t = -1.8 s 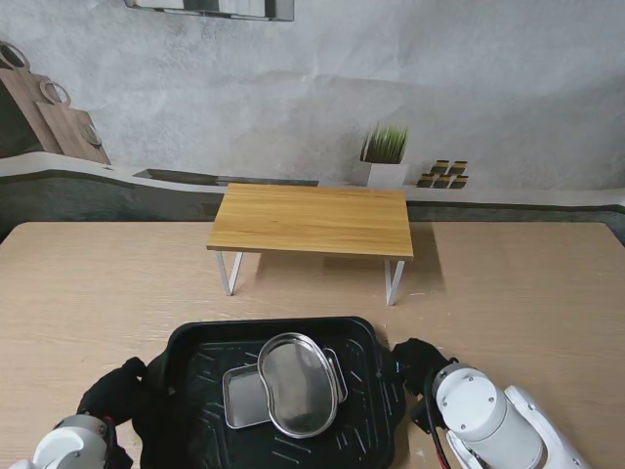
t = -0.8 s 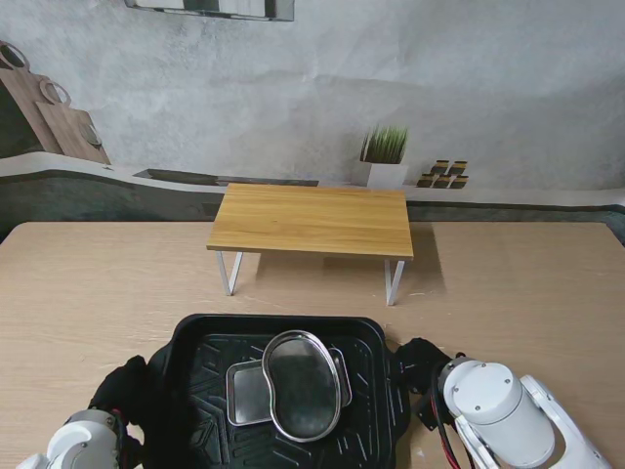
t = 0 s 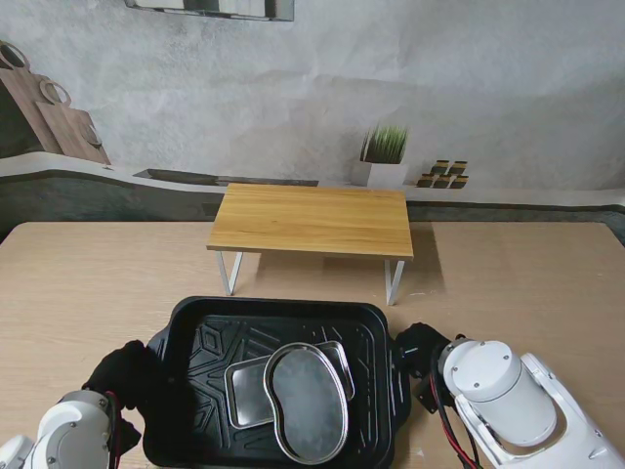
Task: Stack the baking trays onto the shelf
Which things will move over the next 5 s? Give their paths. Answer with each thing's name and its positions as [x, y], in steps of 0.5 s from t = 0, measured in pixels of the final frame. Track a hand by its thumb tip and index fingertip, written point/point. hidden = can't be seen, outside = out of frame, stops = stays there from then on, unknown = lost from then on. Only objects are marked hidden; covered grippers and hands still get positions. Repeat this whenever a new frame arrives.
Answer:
large black baking tray: [277, 383] [277, 383] [276, 386] [274, 386] [272, 387] [270, 383] [270, 372] [270, 350] [270, 324] [274, 300] [280, 262]
kidney-shaped steel tray: [307, 403] [308, 402] [307, 405] [305, 407] [303, 409] [302, 405] [302, 393] [303, 369] [304, 344] [308, 319] [312, 281]
rectangular steel tray: [289, 385] [290, 387] [289, 392] [287, 392] [285, 393] [284, 388] [284, 376] [284, 354] [285, 329] [289, 305] [295, 269]
left hand: [172, 380]/[154, 354] [177, 376]/[157, 352] [179, 375]/[160, 351] [176, 375]/[158, 350] [173, 374]/[156, 350] [170, 371]/[153, 346] [166, 362]/[149, 335] [161, 341]/[146, 313] [161, 315]/[146, 285] [167, 290]/[152, 261] [177, 253]/[162, 225]
right hand: [394, 365]/[396, 341] [387, 362]/[394, 339] [376, 367]/[396, 351] [380, 373]/[394, 352] [384, 378]/[392, 353] [388, 375]/[392, 348] [393, 359]/[394, 332] [394, 333]/[395, 305] [394, 309]/[397, 281] [396, 283]/[399, 258] [397, 246]/[403, 222]

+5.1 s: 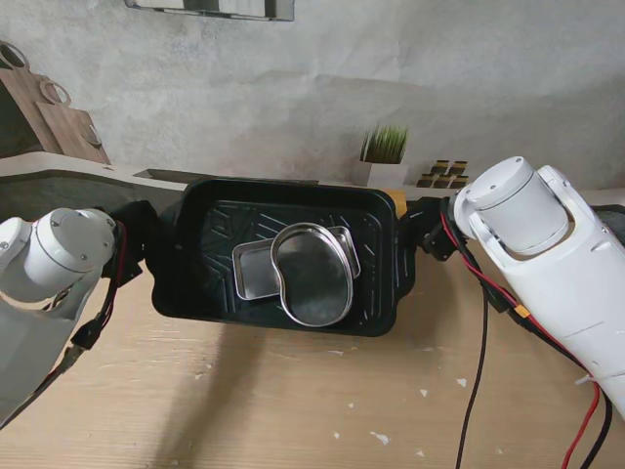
large black baking tray: [281, 256] [294, 232] [297, 218] [297, 213] [296, 197] [300, 198] [295, 201] stops
kidney-shaped steel tray: [312, 275] [324, 248] [325, 234] [325, 229] [323, 213] stops
rectangular steel tray: [296, 263] [308, 239] [310, 226] [310, 221] [308, 205] stops
left hand: [179, 247]/[163, 219] [195, 222]/[181, 196] [203, 210]/[186, 187] [202, 206]/[186, 183] [200, 191]/[186, 170] [207, 191]/[190, 170] [200, 193]/[196, 173] [198, 195]/[207, 174] [191, 198]/[206, 174] [186, 206]/[198, 176] [197, 220]/[196, 186]
right hand: [397, 240]/[403, 216] [402, 216]/[409, 192] [399, 202]/[406, 181] [399, 197]/[406, 175] [396, 180]/[404, 157] [396, 181]/[401, 162] [394, 188]/[392, 164] [398, 189]/[383, 164] [408, 186]/[393, 165] [409, 185]/[399, 167] [390, 199]/[396, 173]

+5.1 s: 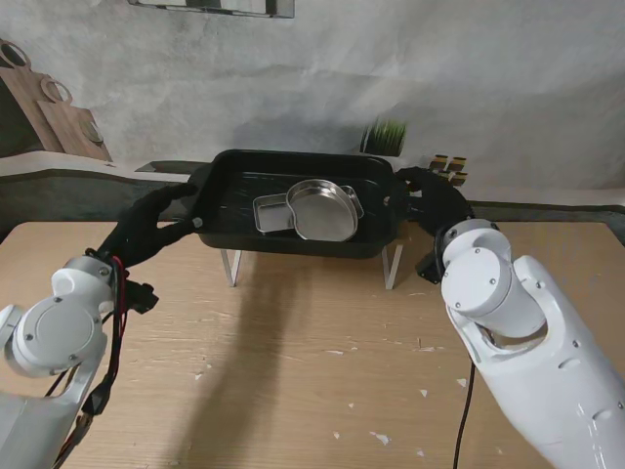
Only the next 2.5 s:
left hand: [199, 223]/[195, 188] [229, 303]/[232, 259] [270, 353]/[272, 304] [279, 349]/[281, 306] [278, 341]/[279, 301] [277, 339]/[279, 298]
right hand: [387, 201]/[395, 174] [339, 265]/[342, 229] [302, 331]/[299, 289] [307, 346]/[303, 305] [312, 348]/[308, 307] [312, 349]/[306, 308]

